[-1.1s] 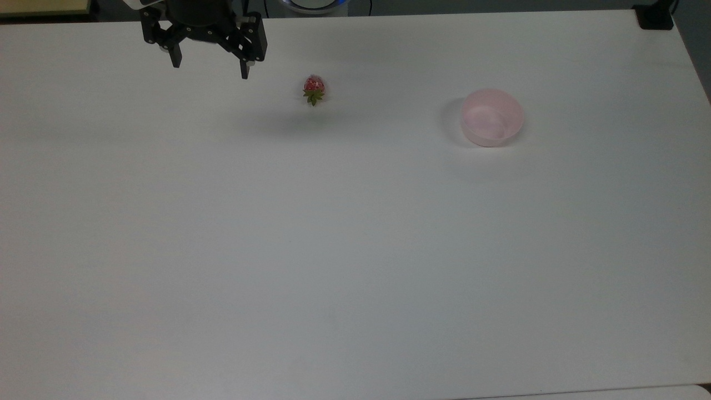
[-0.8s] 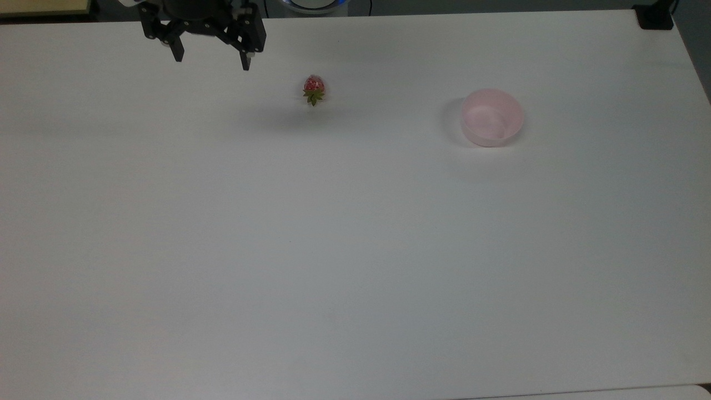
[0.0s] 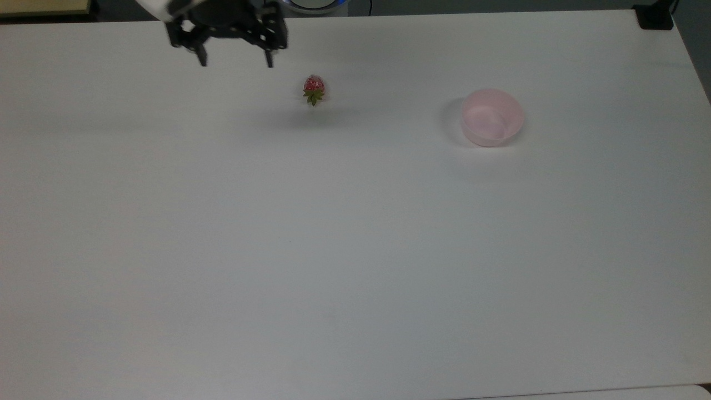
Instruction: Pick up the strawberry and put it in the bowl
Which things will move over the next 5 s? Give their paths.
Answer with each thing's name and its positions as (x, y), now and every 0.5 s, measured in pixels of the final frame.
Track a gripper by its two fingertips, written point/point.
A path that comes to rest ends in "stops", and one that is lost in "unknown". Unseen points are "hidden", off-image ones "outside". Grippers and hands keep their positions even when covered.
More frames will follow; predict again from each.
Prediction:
gripper: (206, 60)/(267, 63) (285, 66)/(336, 59) (305, 73)/(348, 64) (310, 81)/(340, 74) (312, 88)/(336, 82) (318, 86)/(327, 84) (320, 81)/(322, 81) (315, 70)/(316, 69) (317, 66)/(318, 65) (440, 85)/(441, 84) (502, 120)/(509, 120)

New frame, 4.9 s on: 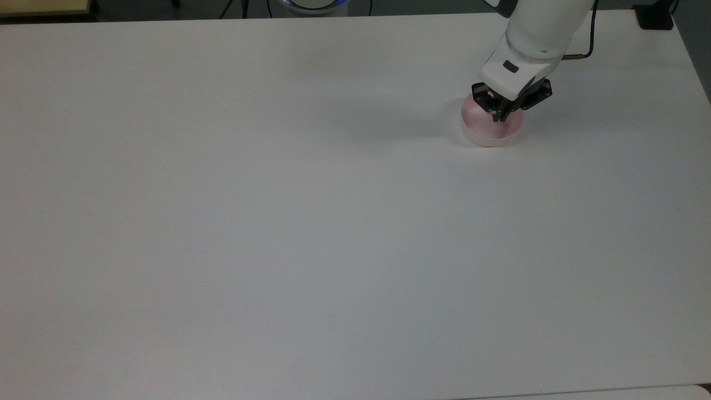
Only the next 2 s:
gripper: (502, 119)/(507, 119) (455, 89)/(498, 91) (251, 29)/(312, 38) (234, 29)/(294, 40) (234, 29)/(294, 40)

